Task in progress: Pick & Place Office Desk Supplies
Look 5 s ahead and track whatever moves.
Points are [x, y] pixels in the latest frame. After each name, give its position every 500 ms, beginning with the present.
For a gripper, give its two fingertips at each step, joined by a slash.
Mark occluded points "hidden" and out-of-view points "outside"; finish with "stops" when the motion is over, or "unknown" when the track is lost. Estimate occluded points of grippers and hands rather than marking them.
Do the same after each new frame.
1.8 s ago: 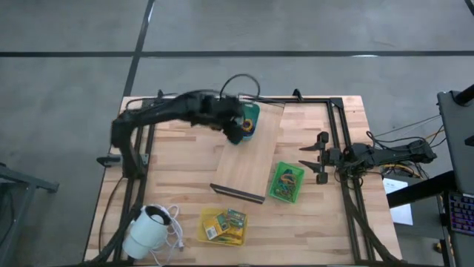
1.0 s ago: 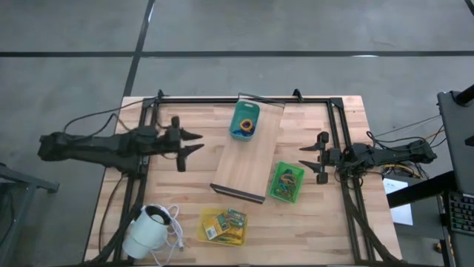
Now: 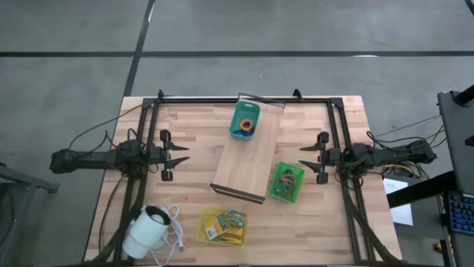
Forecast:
robot's right gripper: [299, 161]/[299, 150] [299, 161]/[299, 150] [299, 161]/[299, 150] [299, 161]/[299, 150] [299, 157]/[300, 147] [295, 159]/[296, 149] [293, 168]/[295, 159] [291, 171]/[294, 162] [292, 169]/[293, 164] [291, 168]/[291, 168] [296, 162]/[296, 162]

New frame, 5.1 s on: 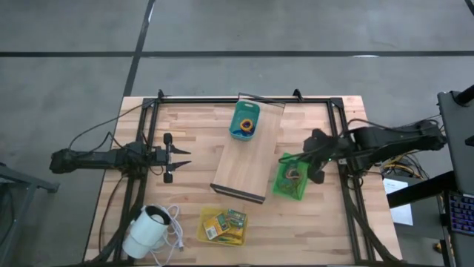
green basket with rubber bands: [291, 177] [284, 159] [277, 142] [272, 131] stops
robot's right gripper: [297, 160]/[297, 160] [294, 141]/[294, 141] [286, 119]/[286, 119] [279, 116]/[279, 116] [277, 115]/[277, 115] [278, 114]/[278, 114] [278, 114]/[278, 114] [278, 116]/[279, 114] [281, 116]/[282, 113] [283, 124]/[283, 122] [288, 144]/[288, 141]

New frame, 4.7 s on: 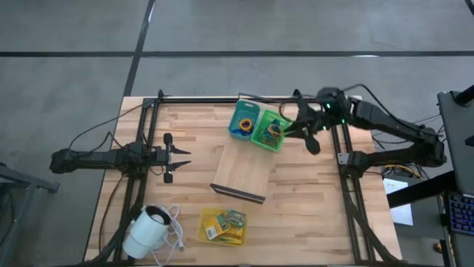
robot's right gripper: [284, 134]/[284, 131] [291, 140]/[291, 137] [289, 138]/[290, 135] [289, 133]/[290, 130] [285, 127]/[287, 125] [284, 123]/[285, 120] [281, 122]/[283, 119] [287, 129]/[288, 126] [293, 140]/[294, 137] [296, 144]/[297, 140] [297, 143]/[298, 139]

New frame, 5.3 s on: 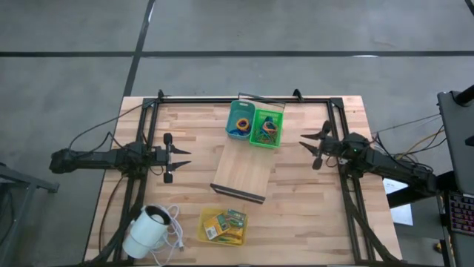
robot's left gripper: [191, 154]/[191, 162] [191, 154]/[191, 162] [191, 154]/[191, 162] [191, 154]/[191, 161] [190, 153]/[190, 160] [191, 159]/[193, 165] [192, 182]/[197, 187] [194, 198]/[200, 202] [197, 206]/[203, 210] [195, 213]/[201, 217] [196, 215]/[202, 219]

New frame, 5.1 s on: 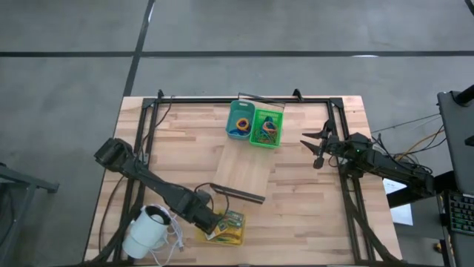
yellow basket with crayon boxes: [221, 226] [212, 239] [216, 241] [219, 231] [220, 214] [215, 194] [220, 176] [227, 164] [234, 165] [238, 167] [238, 170]
robot's left gripper: [196, 216]/[201, 220] [197, 220]/[197, 220] [198, 224]/[198, 224] [202, 227]/[202, 227] [200, 211]/[201, 211] [192, 186]/[193, 186] [199, 160]/[200, 160] [207, 151]/[208, 151] [213, 155]/[214, 156] [218, 156]/[219, 156] [217, 161]/[218, 161]

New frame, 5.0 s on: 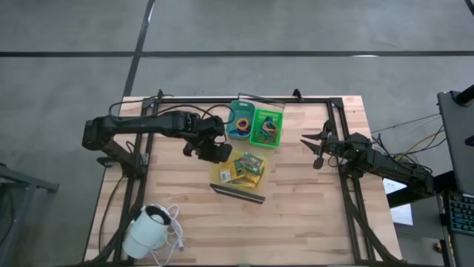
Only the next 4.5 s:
robot's left gripper: [217, 161]/[218, 161] [216, 160]/[220, 161] [213, 153]/[220, 155] [209, 150]/[210, 157] [214, 177]/[214, 177] [196, 191]/[195, 191] [178, 188]/[178, 188] [175, 192]/[175, 192] stops

